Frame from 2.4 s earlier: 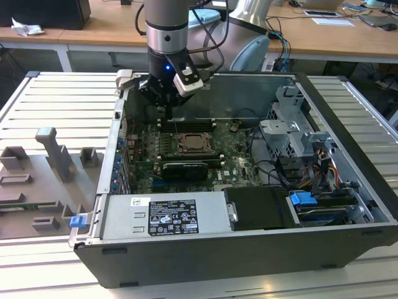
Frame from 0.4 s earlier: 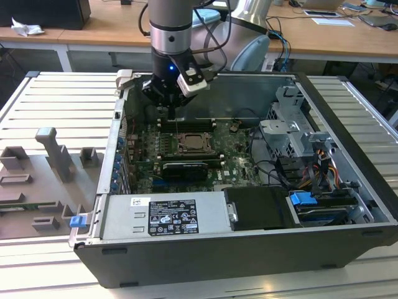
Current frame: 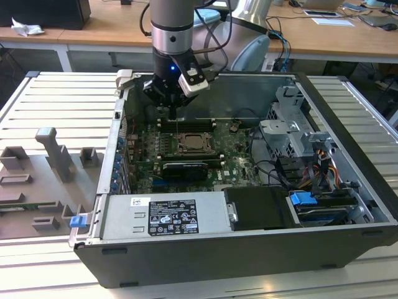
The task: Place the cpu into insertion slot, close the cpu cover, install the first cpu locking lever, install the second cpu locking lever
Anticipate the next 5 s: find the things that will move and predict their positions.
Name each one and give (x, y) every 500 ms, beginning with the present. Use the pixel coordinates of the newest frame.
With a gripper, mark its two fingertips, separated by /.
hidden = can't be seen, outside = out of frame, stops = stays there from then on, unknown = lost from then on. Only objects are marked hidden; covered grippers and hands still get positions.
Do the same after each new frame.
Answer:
metal cpu locking lever: (177, 125) (180, 125) (185, 126) (190, 128) stops
gripper: (173, 120)/(173, 120) (177, 120)/(176, 120) (184, 121)/(184, 121) (186, 120)/(186, 120) stops

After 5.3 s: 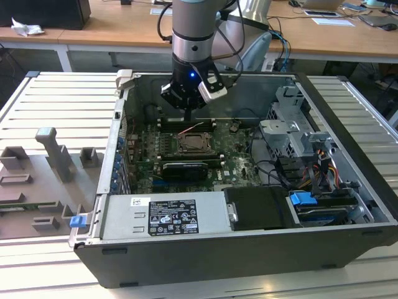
gripper: (188, 121)/(188, 121) (188, 122)/(188, 122) (189, 123)/(188, 123) (189, 123)/(188, 123) (189, 123)/(188, 123) (189, 124)/(188, 124) (189, 124)/(189, 124) (190, 125)/(190, 125) (192, 125)/(192, 125) stops

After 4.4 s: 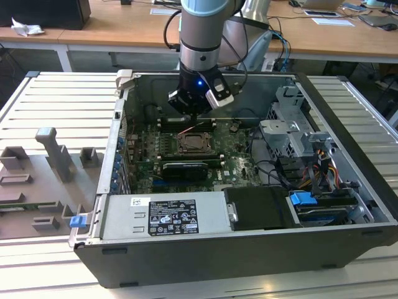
gripper: (193, 125)/(193, 125) (195, 126)/(194, 126) (196, 126)/(196, 126) (196, 127)/(196, 127) (197, 127)/(196, 127) (197, 127)/(197, 127) (198, 128)/(198, 128) (199, 128)/(199, 128) (199, 130)/(199, 130) stops

